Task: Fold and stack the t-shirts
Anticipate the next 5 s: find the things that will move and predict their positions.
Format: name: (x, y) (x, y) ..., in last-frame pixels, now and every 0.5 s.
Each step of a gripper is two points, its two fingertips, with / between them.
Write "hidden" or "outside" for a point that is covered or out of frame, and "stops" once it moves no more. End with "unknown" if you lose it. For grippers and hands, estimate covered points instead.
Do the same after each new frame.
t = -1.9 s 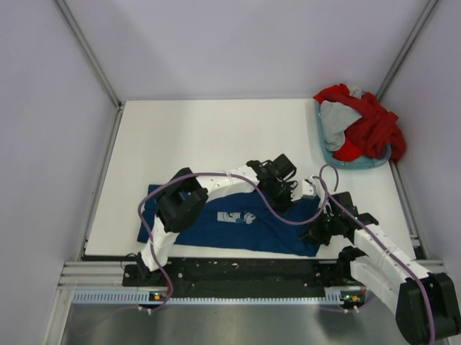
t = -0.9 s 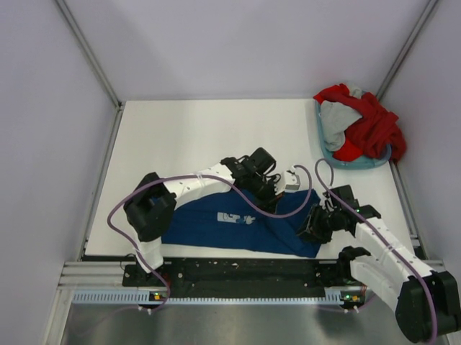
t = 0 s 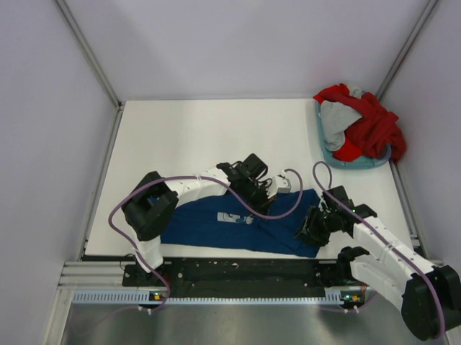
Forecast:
navy blue t-shirt: (236, 221) (236, 221) (236, 221) (236, 221) (236, 221) (235, 217) (231, 198) (230, 197) (229, 194) (235, 186) (238, 183)
robot's left gripper: (267, 219)/(267, 219) (267, 217)/(267, 217) (264, 202)/(264, 202) (262, 202)/(262, 202) (258, 191)/(263, 198) (238, 184)/(243, 189) (172, 178)/(178, 181) (156, 189)/(162, 192) (157, 198)/(163, 202) (184, 224)/(187, 231) (191, 216)/(191, 227)
robot's right gripper: (294, 237)/(302, 242) (298, 236)/(298, 236) (300, 213)/(301, 213) (301, 203)/(301, 203) (303, 197)/(310, 200) (305, 200)/(306, 200) (286, 150)/(287, 150) (295, 154)/(296, 155) (297, 172)/(298, 172) (271, 126)/(275, 127) (242, 160)/(247, 149)

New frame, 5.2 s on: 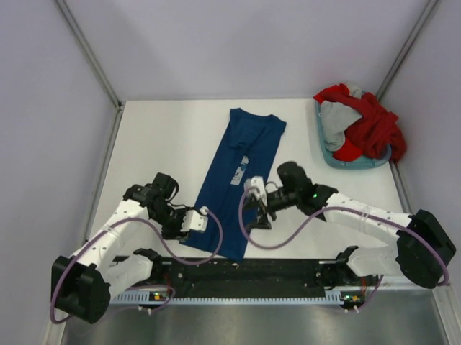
navy blue t-shirt: (238, 183) (238, 183) (237, 182) (237, 181) (240, 172) (242, 163) (242, 162) (243, 160) stops
robot's left gripper: (188, 228)/(185, 240) (183, 238)/(178, 250) (183, 238)/(178, 248) (183, 242)/(183, 242) (200, 208)/(200, 208) (212, 168)/(212, 168) (211, 166)/(211, 166) (209, 162)/(210, 164) (205, 147)/(209, 154) (204, 189)/(202, 202) (206, 192)/(205, 198)
robot's right gripper: (244, 227)/(241, 210) (245, 267)/(236, 251) (243, 265)/(235, 253) (236, 256)/(236, 255) (242, 203)/(242, 203) (256, 178)/(256, 177) (263, 173)/(263, 173) (265, 170)/(266, 169) (262, 170)/(269, 162) (256, 213)/(255, 200) (255, 203)/(254, 203)

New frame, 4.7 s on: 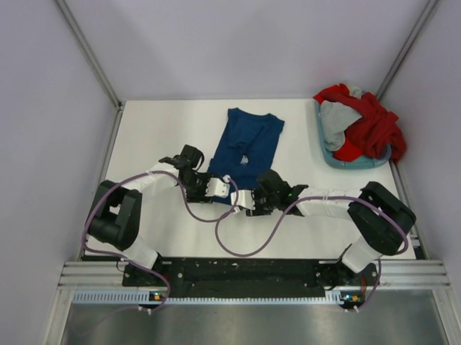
navy blue t-shirt: (246, 159) (245, 159) (242, 182) (240, 202) (241, 197) (242, 192) (242, 190) (242, 190) (241, 187) (242, 185) (232, 186)
robot's left gripper: (207, 189)/(204, 202) (205, 195)/(205, 195) (193, 213)/(193, 213) (199, 200)/(199, 200) (217, 170)/(217, 170) (218, 163)/(220, 165) (216, 143)/(220, 147) (209, 166)/(216, 171) (200, 169)/(210, 170) (212, 172)/(219, 171) (219, 174)/(219, 174)
robot's right gripper: (254, 208)/(253, 198) (256, 204)/(256, 204) (255, 222)/(255, 222) (272, 201)/(272, 201) (278, 186)/(278, 186) (276, 177)/(278, 176) (285, 167)/(294, 167) (270, 179)/(282, 183) (265, 172)/(266, 173) (264, 165)/(265, 165) (268, 158)/(287, 161)

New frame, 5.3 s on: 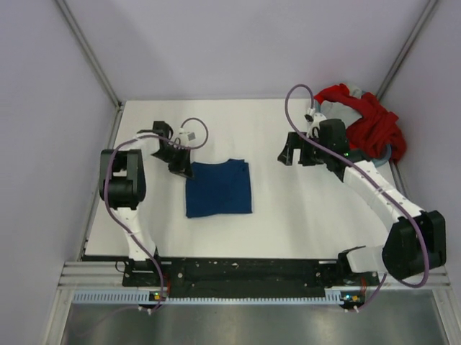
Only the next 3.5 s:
navy blue t-shirt: (219, 188) (149, 193) (122, 193) (122, 193) (122, 191) stops
robot's left gripper: (193, 178)/(193, 178) (124, 186)/(124, 186) (97, 172)/(109, 178) (142, 163)/(154, 171) (150, 182)/(156, 186) (143, 168)/(152, 173) (145, 158)/(166, 169) (166, 197)/(185, 209)
robot's right gripper: (279, 158)/(301, 157) (284, 170)/(306, 166) (285, 171)/(307, 165) (285, 172)/(307, 167) (285, 173)/(307, 168) (286, 175)/(308, 170) (286, 175)/(308, 170) (297, 190)/(319, 187)

